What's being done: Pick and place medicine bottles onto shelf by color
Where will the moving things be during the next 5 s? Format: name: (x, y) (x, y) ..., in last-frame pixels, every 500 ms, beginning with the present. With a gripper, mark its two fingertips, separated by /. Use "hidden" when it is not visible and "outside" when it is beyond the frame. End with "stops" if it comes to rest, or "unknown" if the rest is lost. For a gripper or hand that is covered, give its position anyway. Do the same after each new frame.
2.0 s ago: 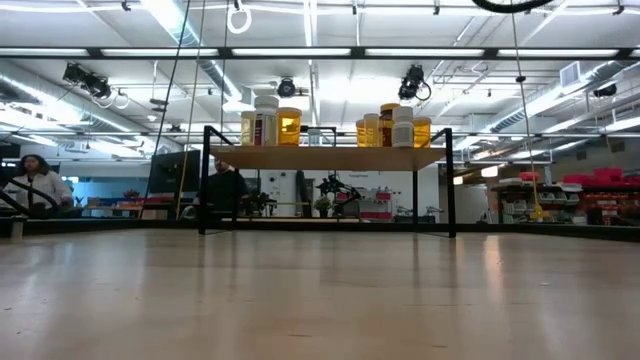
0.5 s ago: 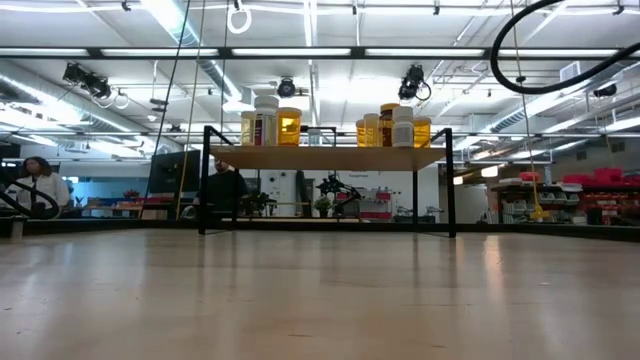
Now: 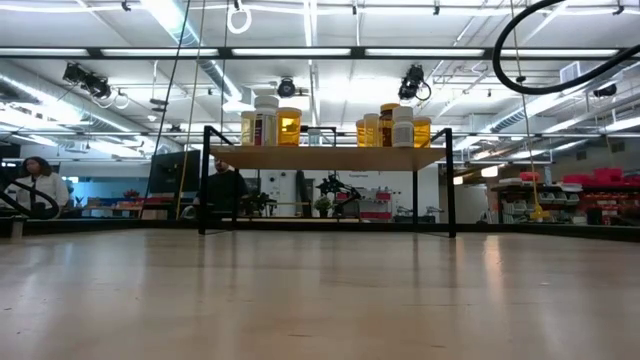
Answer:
pink translucent bottle: hidden hidden (618, 190) (456, 169) (362, 111) (335, 106) (334, 111) (333, 113) (332, 114) (337, 125) (343, 131)
robot's right gripper: outside outside (638, 171)/outside (460, 153)/(468, 164) (363, 99)/(371, 107) (327, 90)/(334, 96) (330, 100)/(335, 104) (331, 104)/(336, 108) (329, 105)/(334, 109) (336, 119)/(341, 122) (341, 120)/(346, 124)

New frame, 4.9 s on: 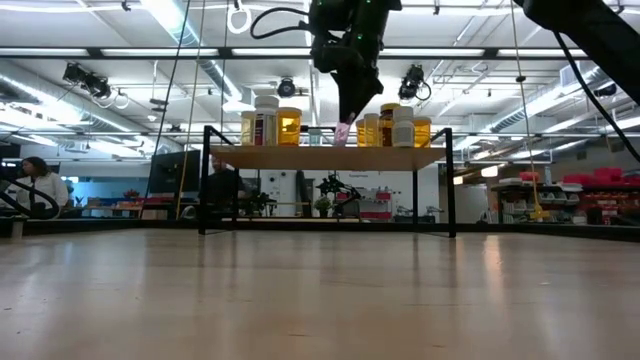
robot's left gripper: outside outside outside outside outside outside outside outside outside (227, 24)/(225, 12) (181, 48)/(181, 48)
robot's right gripper: (341, 120)/(346, 124) (342, 121)/(348, 125) (337, 120)/(343, 124) (328, 118)/(335, 122) (315, 99)/(322, 103) (372, 79)/(380, 85) (393, 114)/(401, 118) (405, 132)/(412, 132) (403, 121)/(411, 126) (371, 51)/(377, 61) (420, 103)/(423, 109)

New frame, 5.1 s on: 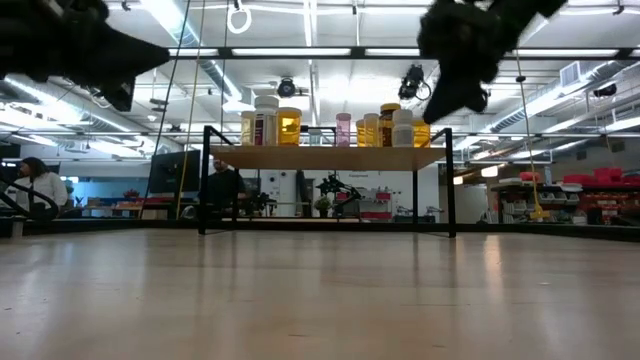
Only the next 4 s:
robot's left gripper: (171, 53)/(171, 53) (147, 30)/(146, 30) (144, 31)/(143, 29) (152, 42)/(151, 41) (150, 36)/(150, 36) (152, 50)/(152, 50) (154, 70)/(153, 68) stops
robot's right gripper: (423, 115)/(424, 120) (442, 136)/(441, 138) (461, 153)/(460, 154) (456, 141)/(455, 142) (481, 156)/(481, 157) (471, 135)/(470, 136) (478, 143)/(478, 144) stops

